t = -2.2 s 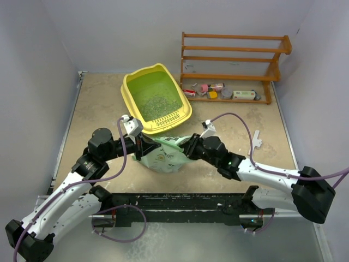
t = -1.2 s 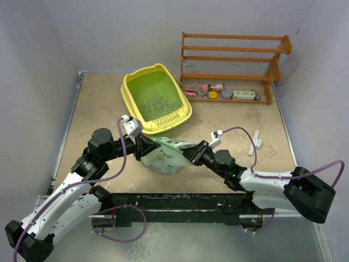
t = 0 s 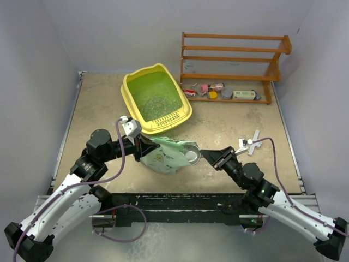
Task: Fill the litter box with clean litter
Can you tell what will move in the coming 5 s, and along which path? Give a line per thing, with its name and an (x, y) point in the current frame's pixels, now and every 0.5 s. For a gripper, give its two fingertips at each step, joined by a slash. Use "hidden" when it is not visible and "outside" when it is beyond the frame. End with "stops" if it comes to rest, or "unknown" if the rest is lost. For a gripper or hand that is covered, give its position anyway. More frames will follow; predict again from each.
metal scoop: (198, 153) (211, 153) (219, 152) (222, 152) (226, 149) (229, 142) (221, 129) (207, 107) (193, 83) (173, 63) (172, 60)
robot's left gripper: (160, 144)/(160, 144) (160, 145)/(160, 145) (160, 146)/(160, 146) (160, 146)/(160, 146) (159, 142)/(161, 148) (154, 133)/(161, 146) (146, 121)/(157, 132) (134, 118)/(147, 128) (128, 118)/(142, 127) (125, 118)/(139, 126) (125, 119)/(139, 127)
robot's right gripper: (200, 151)/(201, 152) (216, 149)/(217, 150) (226, 149)/(227, 150) (229, 149)/(230, 150) (234, 146)/(235, 147) (239, 140)/(240, 141) (229, 125)/(231, 127) (212, 107)/(214, 108) (201, 78)/(203, 80) (177, 58)/(180, 60) (173, 52)/(176, 53)

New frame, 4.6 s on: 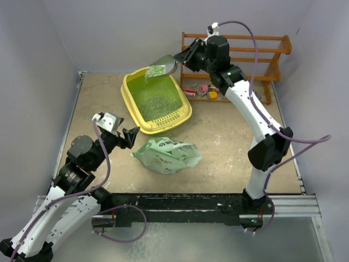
metal scoop: (171, 62) (172, 59) (177, 64) (194, 85) (212, 107) (216, 134) (212, 145) (206, 144) (196, 141) (192, 142) (188, 141)
robot's left gripper: (124, 118)/(139, 126) (125, 119)/(139, 127) (125, 119)/(139, 127) (126, 119)/(141, 129) (138, 129)/(149, 146) (138, 139)/(146, 158) (146, 141)/(152, 159) (158, 142)/(161, 150) (160, 143)/(160, 143) (167, 146)/(167, 146) (156, 138)/(156, 138)
robot's right gripper: (176, 56)/(178, 58) (173, 53)/(176, 53) (174, 58)/(177, 57) (178, 64)/(181, 62) (216, 93)/(221, 92) (217, 129)/(221, 129) (214, 141)/(217, 140) (207, 135)/(210, 135) (197, 133)/(200, 133) (191, 134)/(194, 134) (187, 134)/(190, 133)

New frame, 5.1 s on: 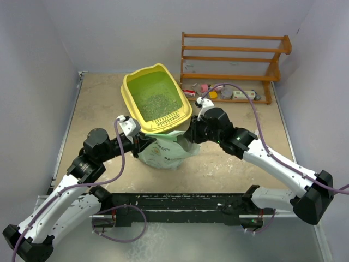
light green litter bag: (167, 150) (167, 150) (165, 150) (162, 151) (160, 152) (159, 153) stops
metal scoop: (187, 140) hidden hidden hidden hidden hidden hidden hidden (188, 153) (192, 154) (201, 154)
robot's right gripper: (185, 134)/(188, 133) (176, 137)/(179, 136) (169, 137)/(172, 136) (168, 139)/(171, 139) (166, 143)/(169, 143) (166, 146)/(168, 147) (166, 147)/(168, 148) (169, 147)/(171, 147) (179, 146)/(181, 146) (192, 148)/(193, 148) (203, 147)/(203, 147)

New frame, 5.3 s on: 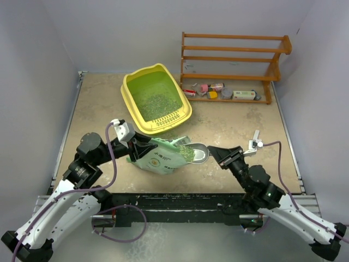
metal scoop: (205, 153) (208, 152) (211, 151) (215, 148) (212, 141) (210, 134) (207, 126) (203, 116) (194, 104) (183, 89) (173, 74)
robot's left gripper: (156, 139)/(158, 144) (155, 138)/(158, 147) (151, 135)/(156, 145) (147, 131)/(152, 140) (144, 129)/(151, 138) (144, 129)/(150, 138) (143, 130)/(150, 138) (143, 130)/(149, 138) (141, 130)/(147, 138) stops
robot's right gripper: (208, 147)/(209, 148) (216, 147)/(216, 148) (217, 146)/(218, 147) (223, 142)/(224, 144) (225, 137)/(225, 138) (220, 129)/(221, 130) (213, 122)/(214, 124) (211, 111)/(212, 113) (203, 93)/(204, 96) (185, 73)/(187, 75) (176, 66)/(178, 67)

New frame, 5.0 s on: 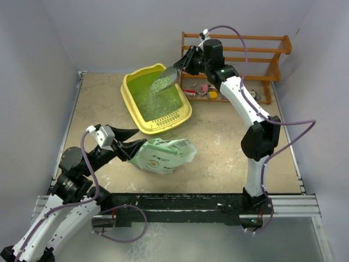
metal scoop: (172, 74) (169, 77) (166, 80) (193, 92) (243, 113) (236, 144) (230, 155) (227, 157) (223, 162) stops
robot's left gripper: (139, 129)/(146, 138) (138, 128)/(145, 137) (137, 126)/(144, 134) (138, 127)/(145, 135) (139, 127)/(146, 135) (140, 127)/(147, 136) (143, 130)/(149, 140) (147, 138)/(152, 150) (151, 140)/(156, 150) (153, 142)/(157, 151) (157, 143)/(157, 143)
robot's right gripper: (175, 65)/(178, 66) (174, 56)/(177, 57) (163, 64)/(166, 63) (192, 64)/(195, 62) (247, 99)/(251, 100) (237, 142)/(240, 143) (231, 148)/(233, 150) (232, 153)/(237, 157) (234, 160)/(239, 165) (230, 158)/(235, 162) (216, 144)/(223, 146)

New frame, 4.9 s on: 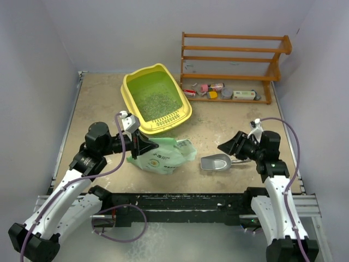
light green litter bag: (162, 156) (160, 150) (159, 149) (158, 149) (159, 150) (159, 151) (160, 153) stops
robot's left gripper: (158, 144)/(158, 144) (146, 137)/(146, 137) (142, 134)/(142, 134) (138, 131)/(138, 131) (137, 125)/(137, 125) (135, 131)/(135, 131) (136, 125)/(142, 130) (136, 136)/(147, 148) (151, 146)/(151, 146) stops
robot's right gripper: (218, 146)/(225, 149) (202, 145)/(206, 142) (190, 147)/(194, 142) (184, 145)/(184, 145) (194, 148)/(194, 148) (191, 153)/(197, 143) (188, 154)/(188, 154) (191, 154)/(191, 154) (197, 157)/(197, 157) (195, 162)/(197, 158) (186, 162)/(189, 155)

